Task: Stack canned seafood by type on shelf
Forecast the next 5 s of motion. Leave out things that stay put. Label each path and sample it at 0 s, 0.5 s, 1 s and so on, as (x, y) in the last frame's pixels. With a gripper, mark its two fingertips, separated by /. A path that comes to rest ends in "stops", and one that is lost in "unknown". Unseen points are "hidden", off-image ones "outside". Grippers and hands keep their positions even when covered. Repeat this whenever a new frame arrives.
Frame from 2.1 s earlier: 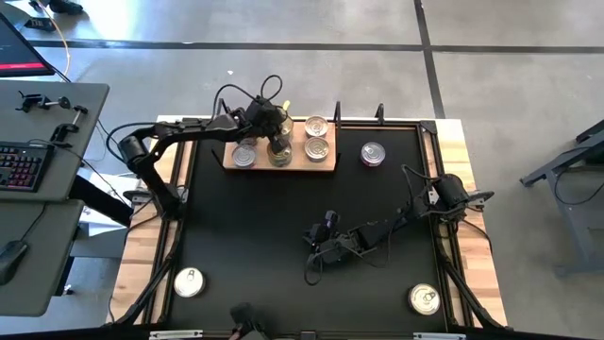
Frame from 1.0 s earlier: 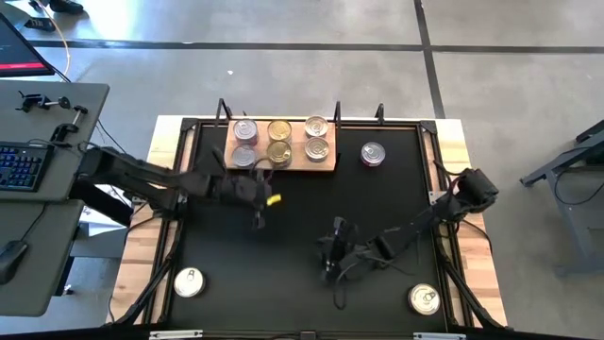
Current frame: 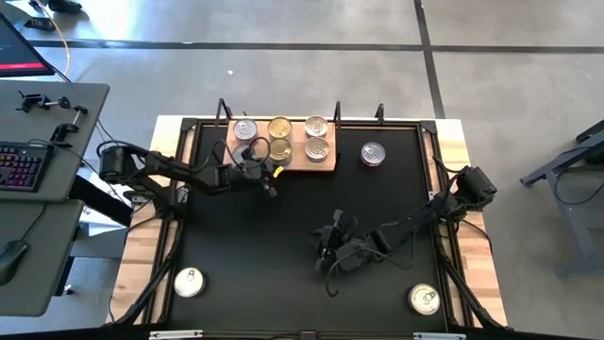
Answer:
silver can with pale lid: (424, 299) (424, 299) hidden hidden (325, 263) (325, 263) (325, 263) (321, 254) (316, 246) (312, 238) (300, 242)
left gripper: (272, 164)/(275, 169) (279, 203)/(280, 207) (284, 215)/(285, 218) (286, 217)/(287, 220) (285, 225)/(286, 228) (286, 229)/(286, 232) (288, 230)/(288, 232) (288, 230)/(288, 232) (288, 230)/(288, 232) (288, 230)/(288, 232) (284, 240)/(282, 255)
right gripper: (309, 236)/(310, 232) (354, 263)/(361, 251) (406, 308)/(422, 290) (360, 286)/(370, 268) (338, 278)/(346, 258) (323, 273)/(331, 252) (322, 272)/(329, 252) (318, 264)/(325, 245) (314, 257)/(320, 237) (310, 249)/(315, 230) (300, 253)/(303, 233)

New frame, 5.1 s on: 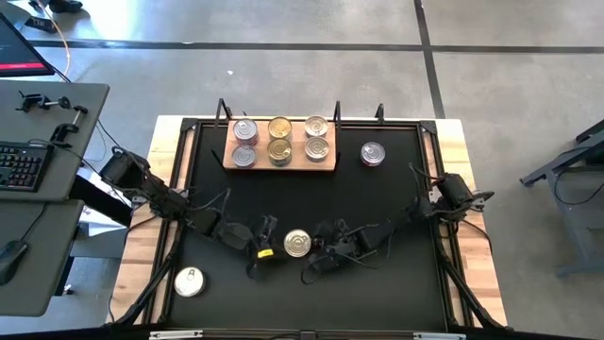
silver can with pale lid: (297, 243) (296, 244) (298, 245) (303, 234) (312, 186) (318, 132) (318, 131) (319, 131) (319, 126) stops
left gripper: (283, 242)/(280, 260) (294, 238)/(288, 259) (302, 239)/(297, 257) (304, 229)/(306, 246) (313, 183)/(317, 200) (323, 130)/(318, 149) (321, 128)/(317, 146) (323, 126)/(318, 145) (323, 124)/(318, 146) (313, 145)/(311, 170) (272, 219)/(268, 240)
right gripper: (298, 254)/(301, 233) (297, 255)/(300, 233) (305, 259)/(307, 236) (329, 266)/(328, 247) (333, 270)/(333, 244) (330, 266)/(330, 231) (328, 266)/(329, 230) (328, 267)/(329, 231) (329, 267)/(330, 232) (332, 270)/(333, 236) (341, 281)/(340, 246)

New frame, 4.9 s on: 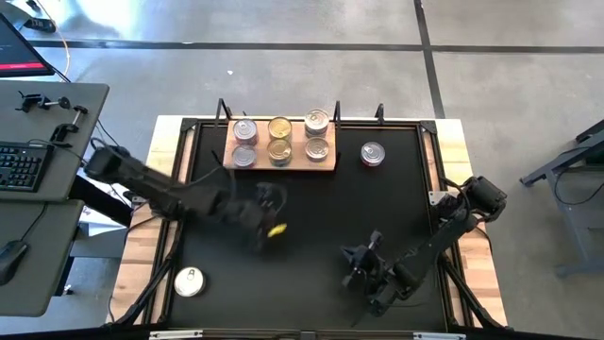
silver can with pale lid: (190, 282) (191, 282) (192, 282) (238, 249) (267, 229) (270, 229) (277, 233) (283, 237) (286, 237) stops
left gripper: (279, 213)/(277, 234) (240, 243)/(231, 262) (201, 273)/(185, 289) (226, 258)/(230, 275) (250, 240)/(266, 258) (265, 228)/(281, 246) (270, 230)/(285, 248) (275, 232)/(289, 250) (278, 233)/(291, 250) (281, 232)/(290, 250) (290, 232)/(292, 252)
right gripper: (343, 283)/(342, 248) (333, 272)/(334, 237) (322, 260)/(326, 226) (320, 260)/(324, 227) (318, 259)/(321, 226) (318, 260)/(320, 227) (321, 267)/(321, 235) (325, 274)/(323, 242) (310, 267)/(307, 243) (300, 262)/(300, 241) (298, 264)/(298, 243)

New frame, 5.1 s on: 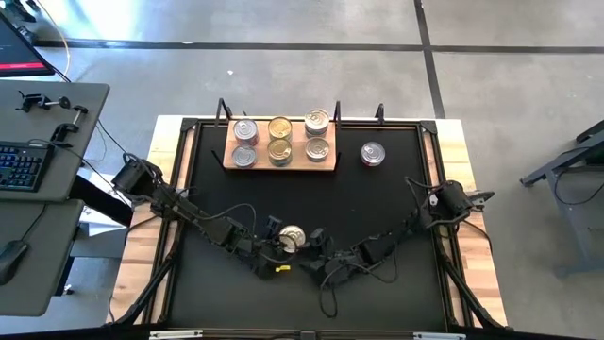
silver can with pale lid: (292, 239) (294, 239) (296, 245) (296, 243) (298, 216) (306, 162) (316, 140) (318, 140) (317, 144) stops
left gripper: (293, 232)/(293, 252) (295, 232)/(295, 253) (297, 235)/(295, 256) (292, 234)/(291, 258) (261, 236)/(264, 256) (252, 238)/(255, 245) stops
right gripper: (298, 264)/(297, 244) (302, 261)/(297, 243) (302, 261)/(299, 242) (297, 258)/(302, 239) (292, 230)/(298, 213) (297, 173)/(311, 158) (305, 146)/(326, 140) (306, 145)/(328, 139) (305, 150)/(328, 144) (304, 154)/(330, 146) (303, 157)/(332, 149)

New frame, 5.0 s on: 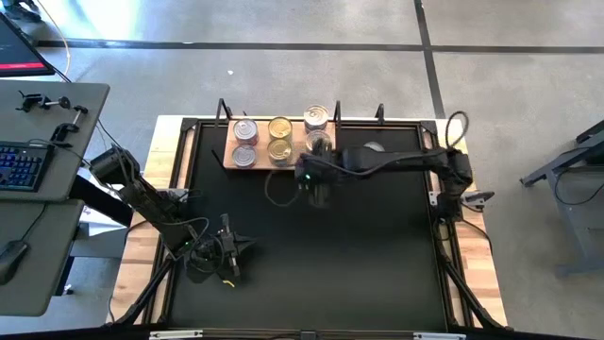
pink can with silver lid: (373, 154) hidden hidden hidden (306, 230) (274, 228) (272, 228) (271, 227) (267, 216) (255, 191) (243, 165)
left gripper: (256, 238)/(257, 241) (257, 236)/(258, 239) (258, 234)/(259, 237) (258, 238)/(259, 241) (259, 241)/(260, 246) (254, 253)/(254, 260) (261, 242)/(265, 256) (266, 230)/(273, 247) (262, 212)/(273, 229) (249, 188)/(263, 201) (236, 164)/(254, 174)
right gripper: (303, 157)/(332, 149) (332, 161)/(351, 148) (361, 166)/(369, 146) (337, 198)/(342, 177) (312, 229)/(316, 209) (272, 240)/(275, 218) (291, 255)/(294, 236) (298, 257)/(302, 241) (296, 252)/(303, 239) stops

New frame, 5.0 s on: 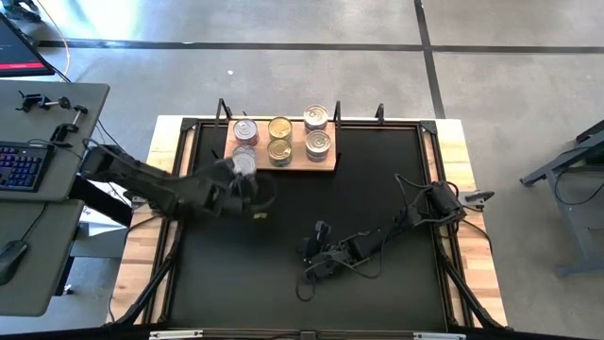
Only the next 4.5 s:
pink can with silver lid: (243, 165) (244, 144) (244, 144) (243, 145) (242, 148) (241, 153) stops
left gripper: (236, 164)/(254, 174) (237, 144)/(255, 151) (236, 144)/(255, 151) (234, 146)/(254, 153) (231, 147)/(254, 157) (233, 164)/(250, 176) (236, 183)/(238, 189) (227, 181)/(228, 186) (231, 188)/(231, 194) (235, 195)/(235, 201)
right gripper: (296, 250)/(304, 237) (296, 249)/(304, 236) (296, 249)/(304, 236) (297, 249)/(305, 236) (306, 249)/(312, 234) (341, 243)/(343, 229) (365, 232)/(366, 229) (377, 222)/(377, 220) (379, 216)/(380, 214) (382, 210)/(382, 208)

